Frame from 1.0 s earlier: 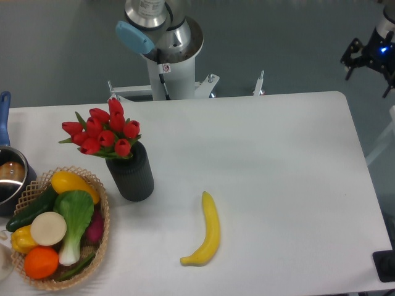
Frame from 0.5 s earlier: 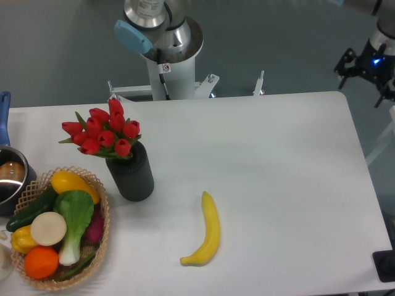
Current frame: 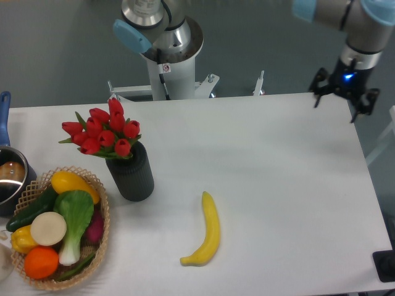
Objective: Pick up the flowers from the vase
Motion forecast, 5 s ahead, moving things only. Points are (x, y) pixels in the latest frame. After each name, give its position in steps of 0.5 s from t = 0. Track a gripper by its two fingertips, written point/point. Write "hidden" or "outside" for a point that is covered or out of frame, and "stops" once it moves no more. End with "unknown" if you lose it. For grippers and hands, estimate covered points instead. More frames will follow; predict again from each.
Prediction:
red tulip bouquet: (106, 136) (106, 136) (106, 136) (106, 136) (104, 136) (99, 137) (98, 139) (91, 128) (88, 114) (113, 103) (152, 97)
gripper: (356, 117)/(320, 104) (276, 132)/(243, 116) (180, 145)/(158, 121) (137, 140)/(118, 114) (133, 149)/(114, 120) (116, 138)/(116, 138) (123, 140)/(123, 140) (112, 124)/(112, 124) (110, 113)/(110, 113) (130, 99)/(130, 99) (196, 98)/(196, 98)

